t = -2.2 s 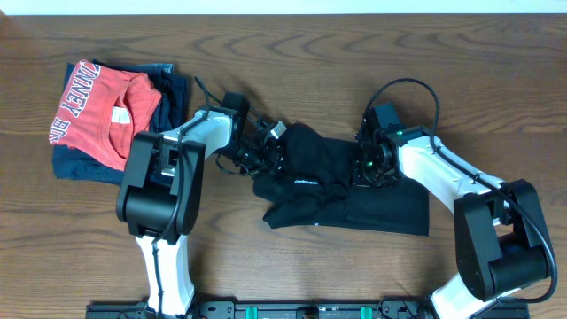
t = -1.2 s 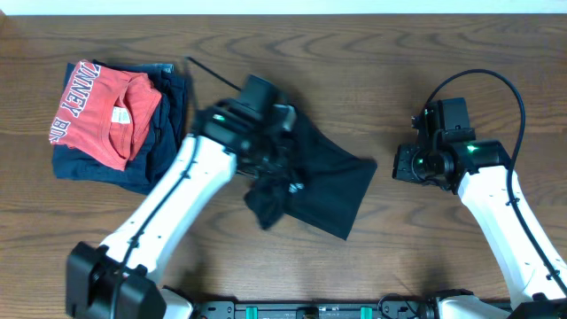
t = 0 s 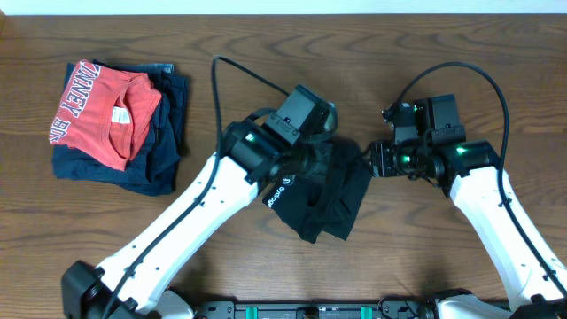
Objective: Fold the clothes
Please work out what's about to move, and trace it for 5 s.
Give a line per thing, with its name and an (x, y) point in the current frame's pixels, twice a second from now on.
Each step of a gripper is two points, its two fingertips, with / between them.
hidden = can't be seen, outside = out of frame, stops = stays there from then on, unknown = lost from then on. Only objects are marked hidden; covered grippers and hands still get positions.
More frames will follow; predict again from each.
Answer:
black polo shirt: (322, 187) (322, 187) (323, 187) (325, 188) (326, 188) (325, 189) (292, 179) (150, 106) (122, 95) stops
robot's left gripper: (324, 163)/(331, 165) (281, 153)/(286, 154) (256, 156)/(278, 159) (270, 151)/(295, 158) (274, 163)/(306, 167) (307, 186)/(313, 186) (286, 161)/(287, 161) (111, 75)/(114, 73) (30, 134)/(50, 103) (114, 83)/(121, 81) (83, 139)/(154, 148)
robot's right gripper: (363, 157)/(384, 155) (301, 170)/(302, 168) (380, 192)/(386, 192) (344, 176)/(349, 176) (346, 191)/(347, 191) (347, 192)/(348, 192) (369, 173)/(374, 173) (372, 171)/(378, 171) (372, 172)/(378, 172) (368, 158)/(379, 158) (412, 165)/(469, 151)

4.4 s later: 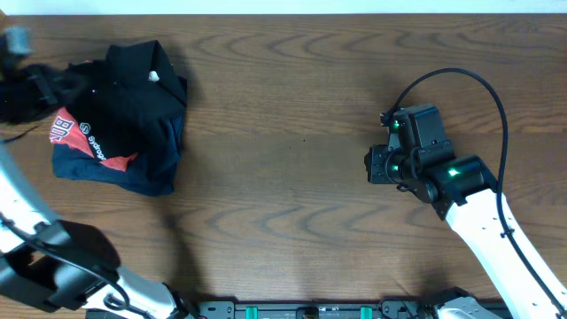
robot's left gripper: (78, 83)/(83, 80) (114, 108)/(153, 117) (63, 191)/(140, 189) (60, 193)/(138, 191) (60, 193)/(138, 191) (60, 193)/(138, 191) (60, 193)/(138, 191) (60, 193)/(138, 191) (79, 146)/(157, 155) (125, 176)/(185, 180) (137, 170)/(193, 172)
robot's right gripper: (368, 159)/(378, 160) (401, 149)/(446, 139) (434, 206)/(492, 188) (425, 244)/(479, 233) (428, 208)/(482, 203) (410, 178)/(457, 177) (406, 178)/(452, 177) stops

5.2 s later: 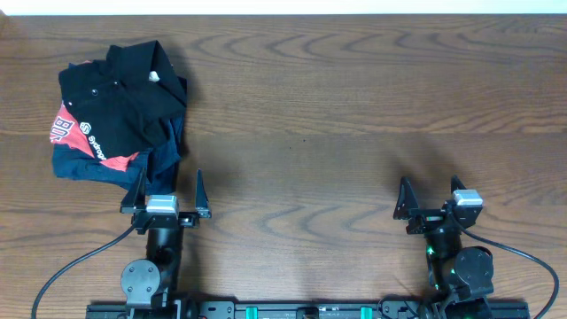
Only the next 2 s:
robot's left gripper: (142, 172)/(195, 174) (152, 181)/(201, 184) stops

